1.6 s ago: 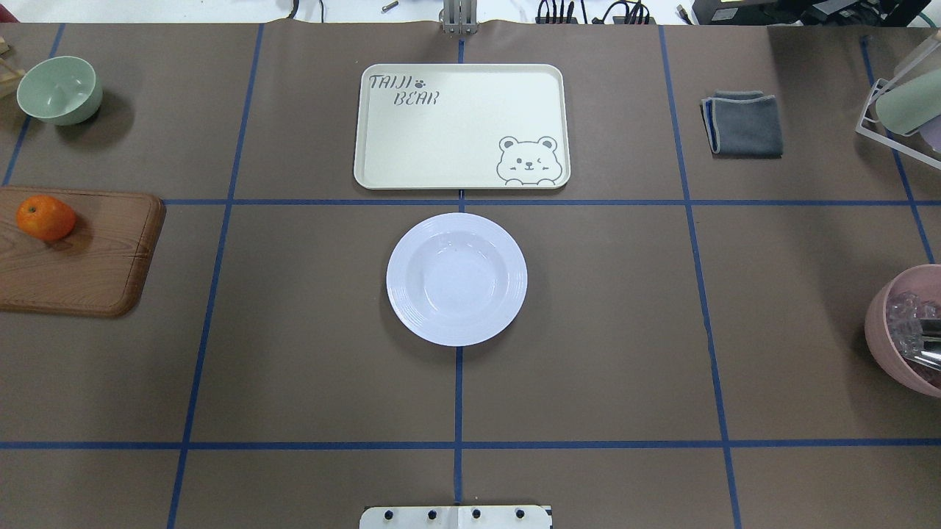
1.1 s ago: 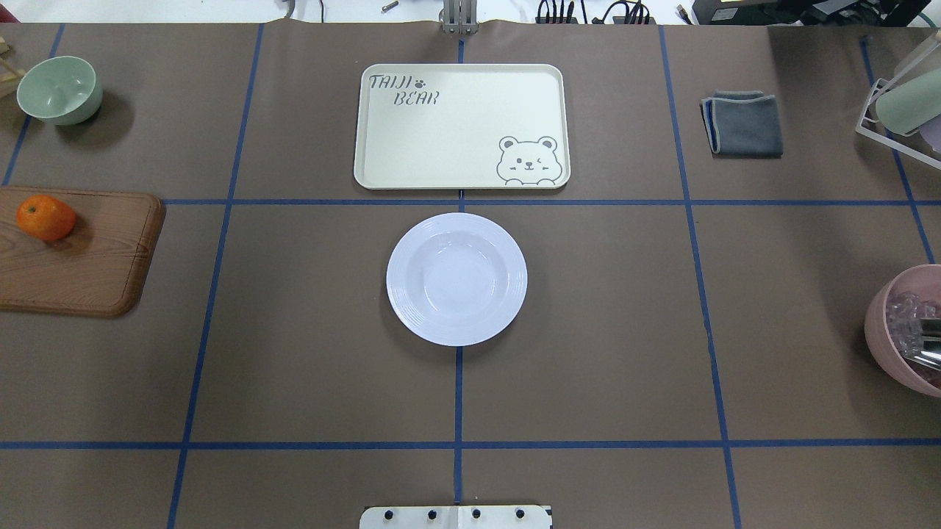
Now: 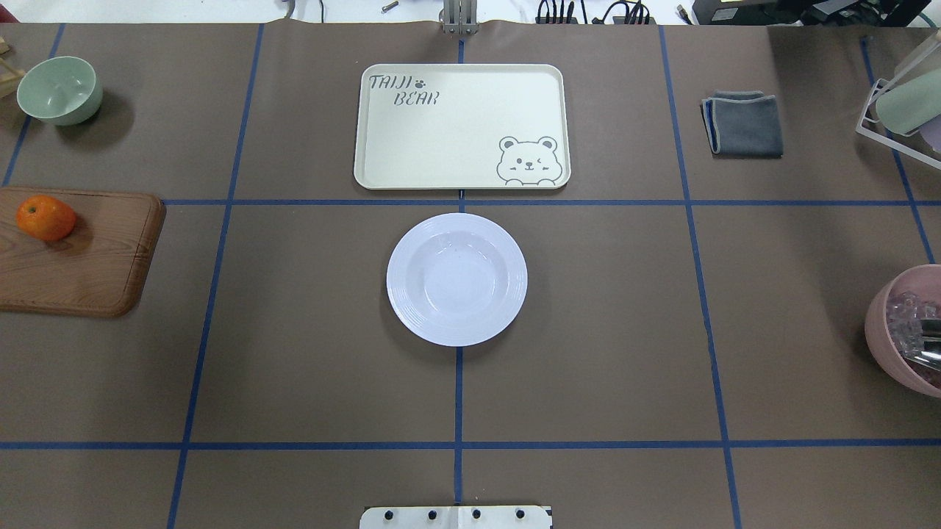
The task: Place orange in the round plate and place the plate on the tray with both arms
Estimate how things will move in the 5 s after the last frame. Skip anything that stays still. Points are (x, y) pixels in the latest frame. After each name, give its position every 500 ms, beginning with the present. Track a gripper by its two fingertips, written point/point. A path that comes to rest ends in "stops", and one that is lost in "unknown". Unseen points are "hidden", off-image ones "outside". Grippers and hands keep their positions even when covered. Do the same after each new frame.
orange: (46, 217) (46, 217) (46, 217) (46, 217) (46, 217) (46, 217) (46, 217) (53, 217) (86, 207) (221, 213) (356, 218)
robot's left gripper: outside outside/(10, 196) outside/(38, 200) (0, 193)/(54, 203) (5, 198)/(58, 207) (10, 202)/(63, 210) (16, 206)/(67, 216) (33, 208)/(77, 215) (67, 199)/(106, 201) (164, 173)/(207, 168) (334, 216)/(378, 207)
robot's right gripper: outside outside outside (937, 177)/outside (936, 177)/outside (936, 177)/outside (935, 177)/outside (935, 177)/outside (935, 176)/outside (933, 172)/outside (926, 171)/outside

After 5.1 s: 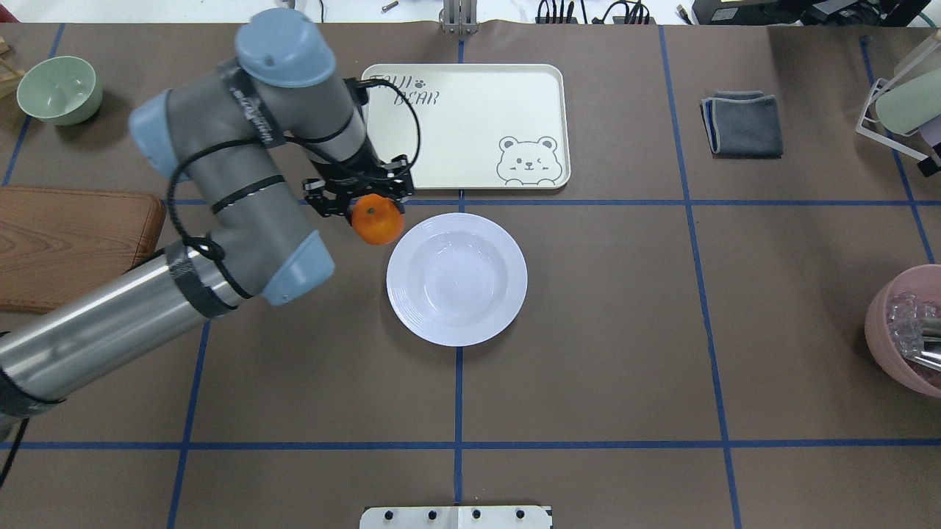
orange: (376, 219) (433, 250) (454, 265) (455, 270) (456, 273) (459, 273) stops
robot's left gripper: (355, 218)/(399, 208) (429, 245)/(471, 236) (431, 265)/(473, 258) (431, 264)/(472, 257) (433, 267)/(474, 261) (432, 264)/(478, 256) (406, 243)/(460, 233) (307, 213)/(363, 204) (200, 172)/(258, 167) (142, 151)/(201, 149) (139, 149)/(198, 147)
robot's right gripper: (925, 171)/outside (920, 174)/outside (918, 175)/outside (917, 176)/outside (917, 176)/outside (911, 174)/outside (867, 164)/(920, 151) (741, 163)/(796, 157) (618, 207)/(668, 215) (540, 249)/(584, 266) (523, 252)/(555, 275)

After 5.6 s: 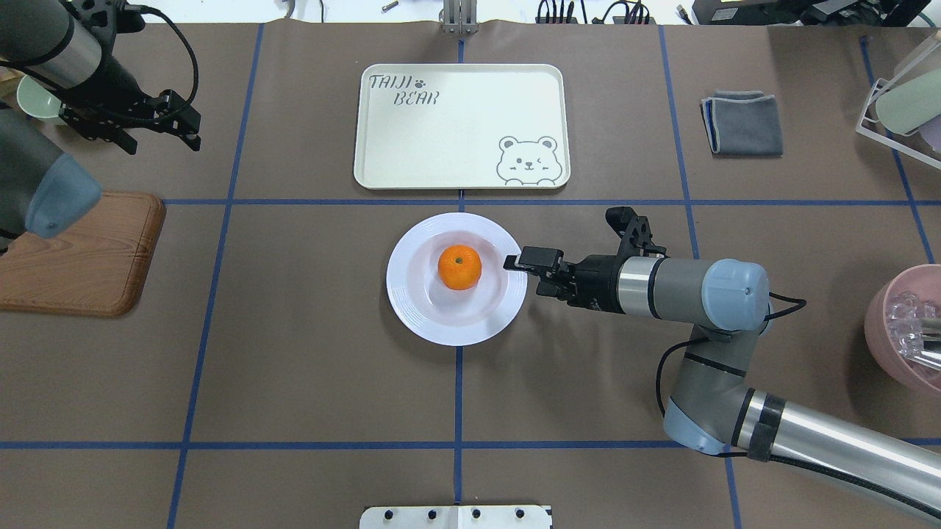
orange: (460, 266) (460, 266) (460, 266) (456, 265) (451, 263) (445, 261) (444, 259) (444, 248) (433, 213) (431, 146) (443, 116)
white round plate: (457, 279) (457, 279) (457, 279) (453, 277) (449, 275) (444, 273) (443, 270) (444, 261) (444, 228) (442, 162) (450, 131)
robot's left gripper: (137, 147)/(196, 145) (133, 143)/(193, 140) (130, 140)/(189, 137) (127, 141)/(188, 138) (126, 139)/(187, 136) (125, 138)/(186, 135) (125, 138)/(186, 134) (125, 137)/(186, 134) (123, 137)/(185, 134) (110, 128)/(174, 123) (94, 115)/(160, 110)
robot's right gripper: (506, 263)/(536, 286) (499, 266)/(530, 290) (493, 270)/(523, 293) (489, 273)/(518, 295) (490, 277)/(509, 291) (495, 281)/(498, 284) (493, 275)/(494, 276) (493, 268)/(494, 269) (493, 239)/(494, 241) (485, 177)/(485, 179) (488, 147)/(489, 149)

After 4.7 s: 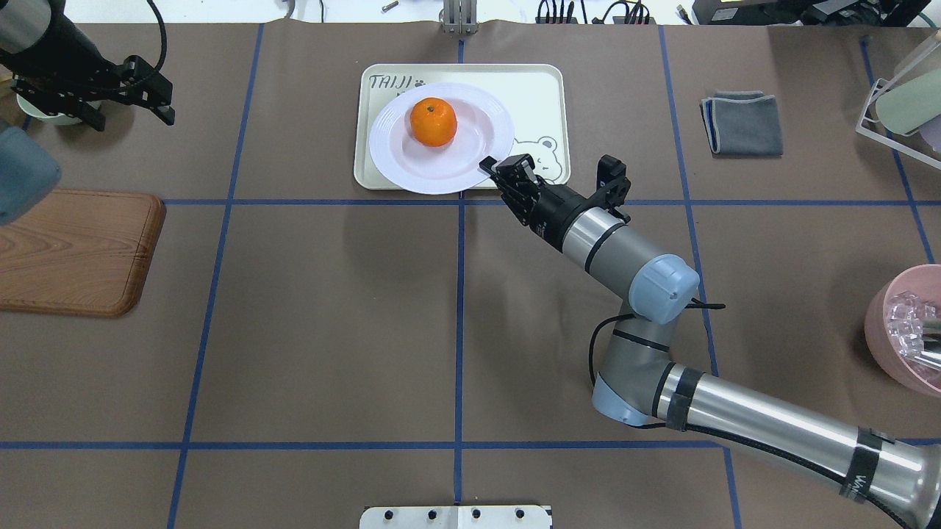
orange: (432, 122) (448, 113) (464, 103) stops
white round plate: (441, 138) (454, 127) (467, 117) stops
robot's left gripper: (105, 123)/(170, 118) (86, 113)/(153, 108) (79, 115)/(146, 110) (80, 114)/(147, 109) (81, 114)/(148, 109) (81, 115)/(148, 110) (80, 114)/(147, 109) (78, 114)/(145, 110) (41, 106)/(108, 114) outside/(1, 117) outside
robot's right gripper: (484, 162)/(485, 164) (490, 144)/(491, 146) (496, 144)/(496, 146) (493, 136)/(495, 143) (491, 135)/(498, 173) (504, 172)/(515, 214) (548, 173)/(579, 200) (641, 121)/(684, 130) (790, 101)/(840, 91) (902, 111)/outside outside

